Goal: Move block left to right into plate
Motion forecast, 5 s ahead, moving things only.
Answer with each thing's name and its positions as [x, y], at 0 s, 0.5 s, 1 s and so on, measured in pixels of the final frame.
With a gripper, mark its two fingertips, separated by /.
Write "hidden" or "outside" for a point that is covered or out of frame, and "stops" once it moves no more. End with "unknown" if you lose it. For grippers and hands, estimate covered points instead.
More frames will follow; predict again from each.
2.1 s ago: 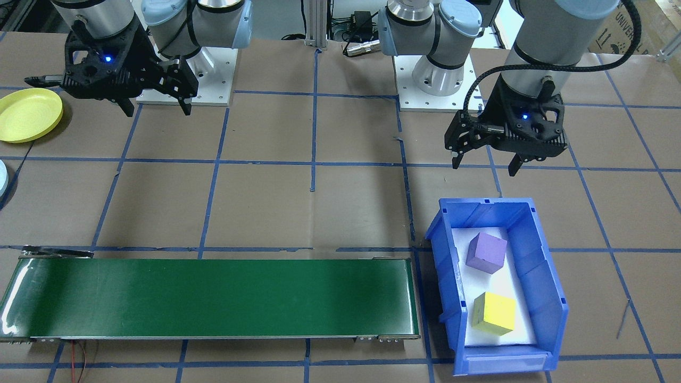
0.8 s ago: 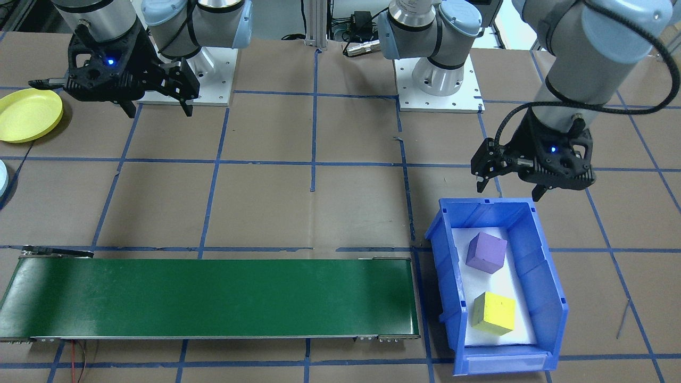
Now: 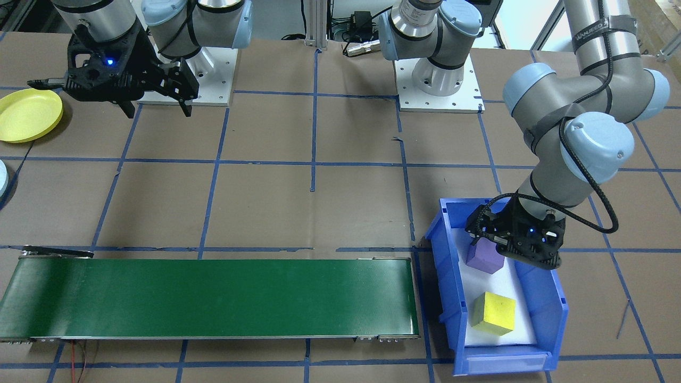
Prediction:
purple block: [486, 252] [486, 253] [485, 253] [478, 254] [462, 254] [446, 255] [418, 267] [379, 292] [367, 297] [350, 298] [332, 298]
robot's left gripper: [520, 257]/[475, 242] [516, 262]/[474, 248] [506, 261]/[468, 247] [484, 255]/[475, 251] [506, 248]/[495, 245] [483, 241]/[469, 238] [416, 274]/[403, 270] [401, 290]/[357, 275] [410, 284]/[363, 269] [481, 267]/[431, 258] [534, 267]/[485, 258]
robot's right gripper: [187, 113]/[134, 114] [187, 113]/[134, 114] [188, 113]/[135, 114] [188, 113]/[136, 115] [189, 113]/[136, 115] [189, 113]/[136, 115] [188, 113]/[136, 115] [188, 113]/[135, 114] [187, 114]/[134, 115] [177, 118]/[123, 117] [136, 163]/[79, 160]

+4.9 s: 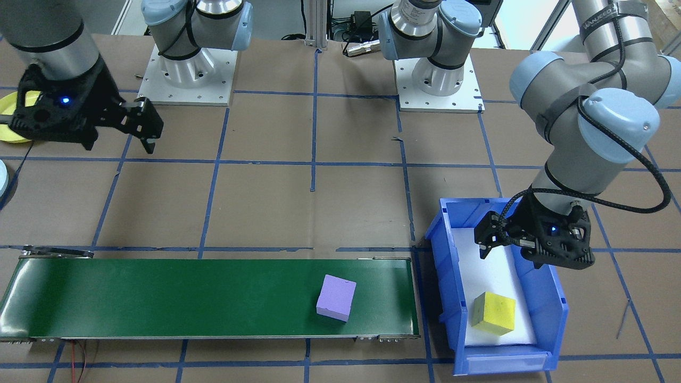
purple block: [335, 298] [318, 298] [300, 298] [282, 298] [265, 298] [248, 298] [230, 298] [212, 298] [195, 298] [177, 298] [159, 298]
yellow block: [494, 313] [494, 313] [494, 313] [496, 316] [493, 300] [454, 286] [389, 285] [380, 289] [367, 290] [349, 290] [332, 289]
robot's left gripper: [533, 265]/[483, 256] [529, 296]/[483, 282] [522, 313]/[480, 298] [507, 314]/[485, 307] [519, 304]/[495, 295] [464, 273]/[438, 263] [405, 285]/[379, 273] [415, 289]/[370, 269] [457, 234]/[405, 219] [494, 170]/[442, 160] [508, 148]/[454, 148]
robot's right gripper: [147, 152]/[91, 149] [112, 195]/[57, 195] [123, 234]/[74, 238] [121, 251]/[76, 254] [127, 257]/[88, 262] [130, 265]/[92, 272] [126, 284]/[87, 291] [126, 293]/[88, 298] [123, 297]/[87, 298] [126, 299]/[92, 297] [129, 302]/[97, 300]

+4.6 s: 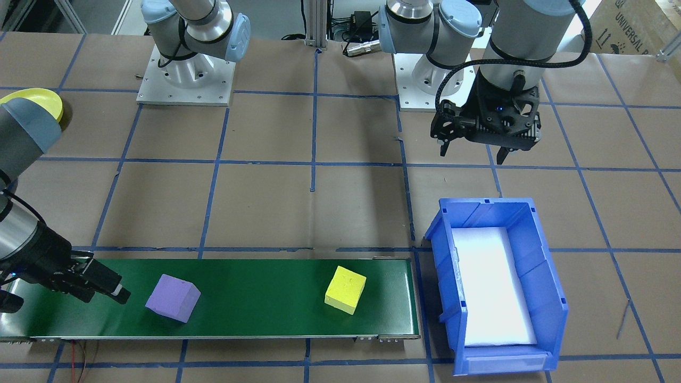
purple block: [172, 298] [154, 298] [136, 298] [103, 291] [64, 282] [26, 273] hidden hidden hidden hidden hidden
yellow block: [345, 289] [327, 289] [310, 289] [293, 290] [276, 290] [259, 290] [242, 290] [224, 290] [206, 290] [189, 290] [172, 290]
robot's left gripper: [497, 160]/[445, 153] [511, 149]/[457, 148] [514, 153]/[458, 148] [513, 154]/[458, 150] [524, 156]/[470, 153] [521, 158]/[468, 155] [517, 160]/[464, 158] [510, 161]/[459, 158] stops
robot's right gripper: [127, 299]/[94, 298] [129, 303]/[97, 301] [131, 305]/[99, 303] [129, 311]/[97, 308] [114, 312]/[100, 310] [47, 296]/[29, 295] outside outside outside outside outside

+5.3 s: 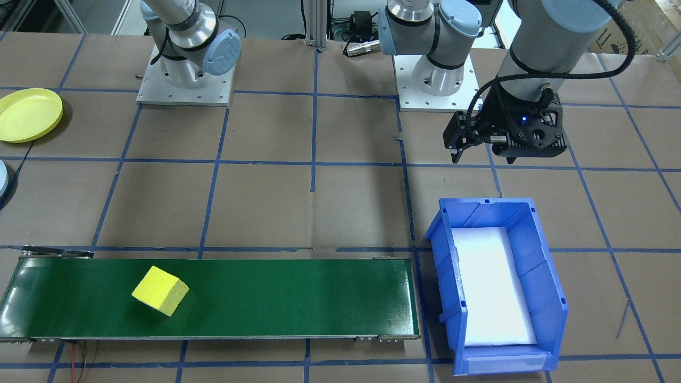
yellow block: [161, 290] [143, 290] [125, 290] [108, 290] [94, 290] [79, 290] [55, 246] [25, 180] [1, 122] [6, 109] [8, 111]
robot's right gripper: outside [27, 295]/outside [71, 316]/[43, 303] [90, 316]/[62, 302] [92, 314]/[64, 300] [92, 303]/[79, 297] [43, 273]/[26, 269] outside outside [9, 111]/outside [9, 121]/outside

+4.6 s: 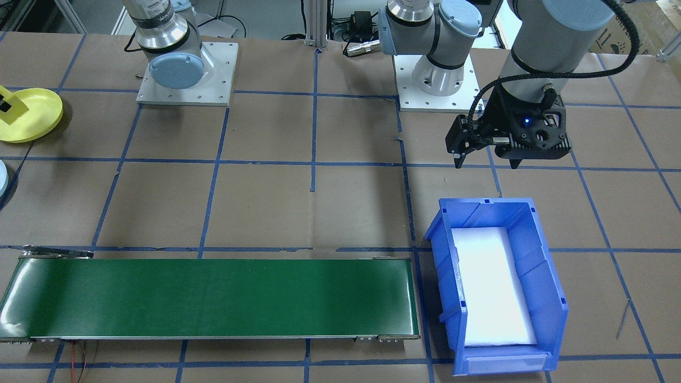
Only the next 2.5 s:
yellow block: [7, 105] [8, 112] [9, 119] hidden hidden [9, 119]
robot's right gripper: [9, 110]/outside [14, 134]/outside [58, 189]/[26, 176] [121, 193]/[77, 184] [154, 148]/[96, 144] [188, 152]/[133, 148]

